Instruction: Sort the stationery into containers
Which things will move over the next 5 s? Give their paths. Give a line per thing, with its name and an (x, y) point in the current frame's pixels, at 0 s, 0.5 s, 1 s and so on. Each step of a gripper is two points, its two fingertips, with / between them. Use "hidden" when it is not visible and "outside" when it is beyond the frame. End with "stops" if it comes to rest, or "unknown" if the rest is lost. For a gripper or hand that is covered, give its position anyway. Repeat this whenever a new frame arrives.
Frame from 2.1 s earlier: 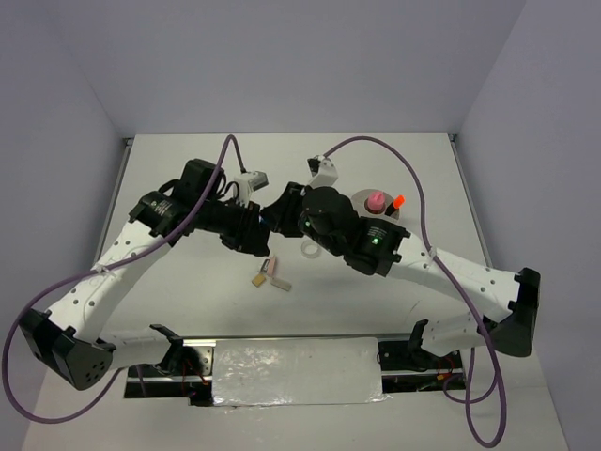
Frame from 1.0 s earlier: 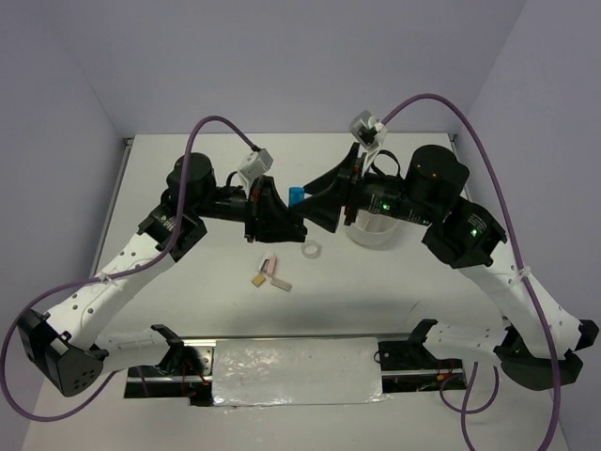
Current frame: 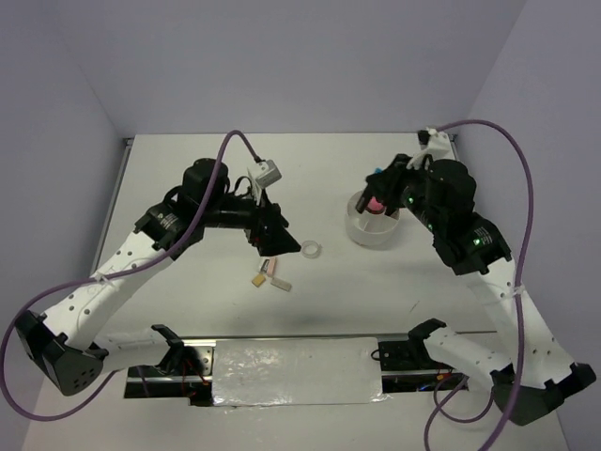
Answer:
blue-capped highlighter: (379, 184) hidden hidden hidden (389, 207) stops
clear tape roll: (311, 249) (311, 249) (311, 249) (311, 249) (311, 249) (311, 249) (311, 249) (310, 252) (310, 234) (302, 219) (303, 213)
robot's left gripper: (288, 225)/(300, 246) (264, 239)/(281, 258) (253, 244)/(273, 262) (255, 236)/(276, 253) (254, 230)/(277, 246) (220, 223)/(252, 223) (226, 225)/(258, 226) (229, 227)/(260, 231) (260, 223)/(284, 221) (284, 214)/(299, 210) (297, 213)/(299, 212)
robot's right gripper: (368, 178)/(373, 178) (404, 185)/(408, 186) (398, 179)/(403, 179) (394, 184)/(401, 185) (386, 182)/(407, 184) (323, 206)/(334, 207) (312, 243)/(324, 244) (315, 253)/(319, 254) (315, 227)/(316, 228) (309, 218)/(311, 219) (309, 213)/(312, 214)

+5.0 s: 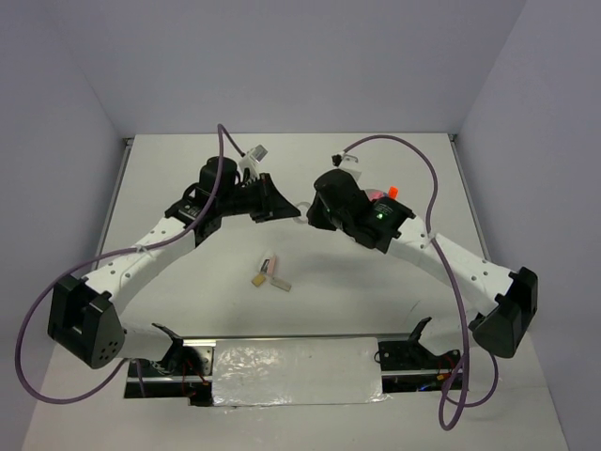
clear tape roll: (303, 213) (338, 177) (365, 191) (365, 188) (367, 185) hidden hidden hidden hidden hidden hidden
long grey eraser: (281, 284) (281, 284) (281, 284) (281, 284) (281, 284) (281, 284) (281, 284) hidden hidden (285, 252) (285, 244)
robot's left gripper: (297, 213)/(299, 212) (333, 175)/(336, 176) (357, 189)/(360, 191) (359, 185)/(362, 187) (362, 184)/(367, 189) (351, 184)/(368, 196) (206, 148)/(236, 138) (182, 222)/(214, 213) (187, 227)/(219, 220) (244, 223)/(266, 212) (270, 231)/(287, 223)
robot's right gripper: (309, 213)/(312, 214) (372, 197)/(402, 212) (406, 207)/(440, 220) (412, 211)/(449, 222) (403, 210)/(440, 218) (393, 204)/(430, 210) (298, 257)/(323, 242) (275, 286)/(287, 271) (284, 281)/(284, 280) (282, 254)/(286, 252) (285, 245)/(289, 243)

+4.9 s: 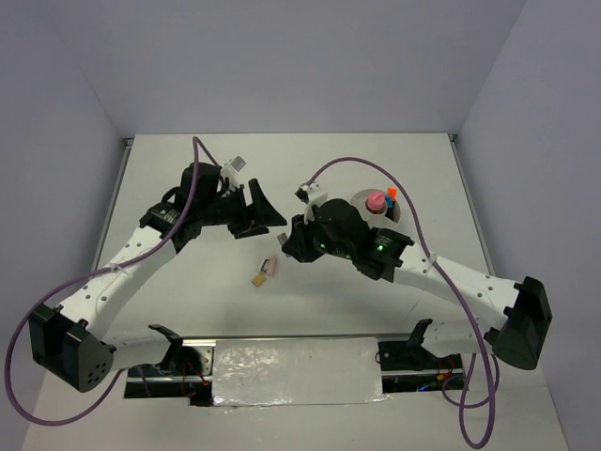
long grey eraser: (285, 244) (291, 240) hidden (349, 203) (352, 208) (355, 214) hidden hidden (356, 215) stops
robot's left gripper: (268, 230)/(286, 222) (286, 231)/(291, 228) (301, 219)/(301, 219) (341, 186)/(341, 186) (351, 196)/(351, 196) (348, 200)/(363, 197) (269, 179)/(296, 169) (149, 224)/(182, 208) (167, 253)/(199, 242) (176, 249)/(208, 241) (192, 246)/(222, 238)
robot's right gripper: (284, 247)/(288, 245) (288, 239)/(292, 238) (293, 233)/(321, 225) (390, 234)/(421, 249) (415, 250)/(446, 266) (406, 248)/(440, 261) (335, 242)/(368, 245) (225, 266)/(257, 268) (246, 285)/(273, 290) (261, 285)/(268, 287) (281, 288)/(291, 287)

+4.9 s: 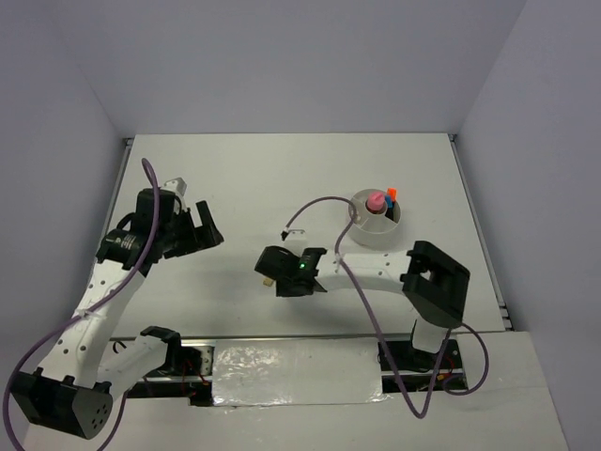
small yellow eraser: (269, 281) hidden hidden hidden hidden (269, 256) (275, 252) (305, 222) (324, 201) hidden (360, 219)
robot's left gripper: (191, 246)/(221, 238) (195, 248)/(225, 239) (194, 247)/(223, 239) (196, 248)/(225, 239) (216, 247)/(241, 237) (256, 253)/(272, 240) (279, 251)/(281, 249) (300, 220)/(303, 219) (355, 196)/(359, 196) (359, 207)/(363, 207) (350, 202)/(369, 204)
robot's right gripper: (282, 288)/(290, 288) (249, 282)/(273, 280) (267, 285)/(285, 285) (273, 282)/(280, 282) (281, 277)/(287, 276) (270, 264)/(276, 262) (274, 258)/(279, 256) (294, 246)/(324, 242) (377, 230)/(410, 240) (408, 232)/(440, 244) (399, 227)/(435, 236)

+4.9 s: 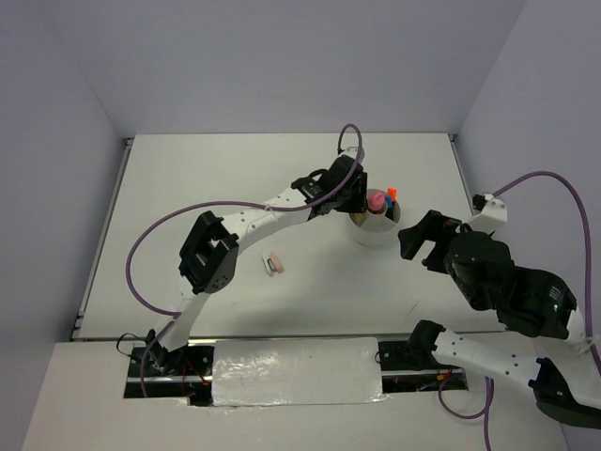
pink and white mini stapler: (272, 264) (272, 264) (272, 264) (275, 264) (272, 250) (278, 241) (302, 233) (350, 227) hidden hidden hidden
robot's left gripper: (353, 205)/(367, 206) (329, 196)/(354, 197) (186, 215)/(217, 201) (184, 240)/(215, 229) (226, 240)/(252, 229) (270, 243)/(289, 233) (295, 235)/(304, 232) (346, 207)/(353, 212) (385, 224)/(389, 233) (380, 220)/(383, 231) (384, 217)/(387, 228)
robot's right gripper: (401, 230)/(436, 239) (375, 222)/(410, 226) (273, 258)/(302, 247) (259, 273)/(281, 263) (275, 271)/(284, 267) (276, 247)/(285, 243) (287, 244)/(314, 235) (384, 228)/(412, 241) (424, 246)/(450, 266) (415, 246)/(444, 264) (407, 251)/(437, 267)

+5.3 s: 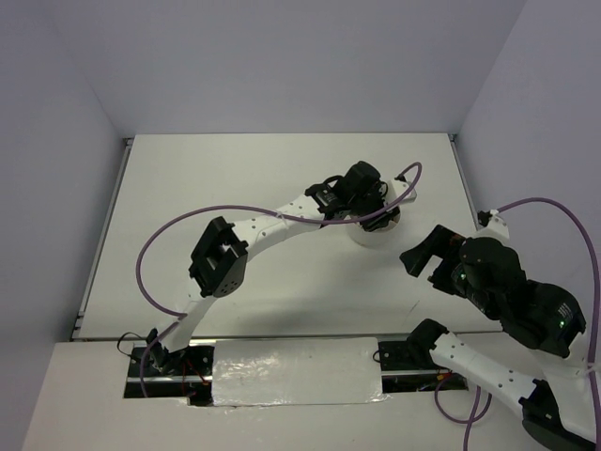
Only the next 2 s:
robot's left gripper: (383, 214)/(387, 226) (381, 207)/(390, 227) (303, 147)/(332, 164) (159, 212)/(195, 203) (133, 227)/(170, 213)
robot's right gripper: (402, 253)/(434, 267) (389, 247)/(423, 257) (400, 204)/(439, 210) (417, 202)/(456, 210) (424, 214)/(461, 223)

